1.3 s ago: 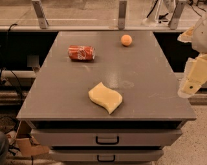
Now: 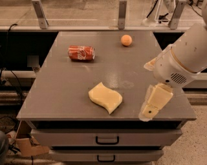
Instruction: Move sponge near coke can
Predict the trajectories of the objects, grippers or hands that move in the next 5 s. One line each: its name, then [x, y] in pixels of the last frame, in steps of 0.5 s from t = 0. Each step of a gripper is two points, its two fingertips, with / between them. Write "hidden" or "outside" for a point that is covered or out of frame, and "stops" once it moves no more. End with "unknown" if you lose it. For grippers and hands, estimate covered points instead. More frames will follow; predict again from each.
yellow sponge: [105, 98] [105, 98] [105, 98] [105, 98] [105, 98] [105, 95] [104, 91] [104, 87] [103, 80] [100, 75] [95, 71]
robot gripper: [144, 119]/[145, 67] [142, 119]/[143, 67] [133, 119]/[132, 69] [122, 118]/[121, 71] [116, 117]/[114, 76] [113, 111]/[112, 82] [113, 104]/[111, 85] [114, 97]/[112, 83] [113, 91]/[111, 76] [112, 84]/[109, 71] [107, 79]/[104, 66]

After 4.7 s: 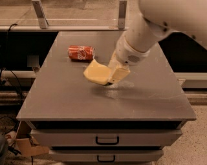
yellow sponge: [99, 73] [93, 70] [86, 67] [82, 65] [83, 65] [84, 65] [83, 65] stops
red coke can: [81, 53] [81, 53] [81, 53] [81, 53] [81, 53] [81, 53] [81, 53] [81, 52] [81, 50] stops
robot gripper: [111, 82]/[109, 69] [105, 77]/[102, 65] [98, 72]/[95, 61] [94, 68]/[90, 59] [95, 68]/[91, 59] [95, 69]/[91, 59] [94, 69]/[91, 59] [95, 71]/[89, 58] [96, 75]/[86, 53] [99, 76]/[86, 47] [104, 77]/[93, 46]

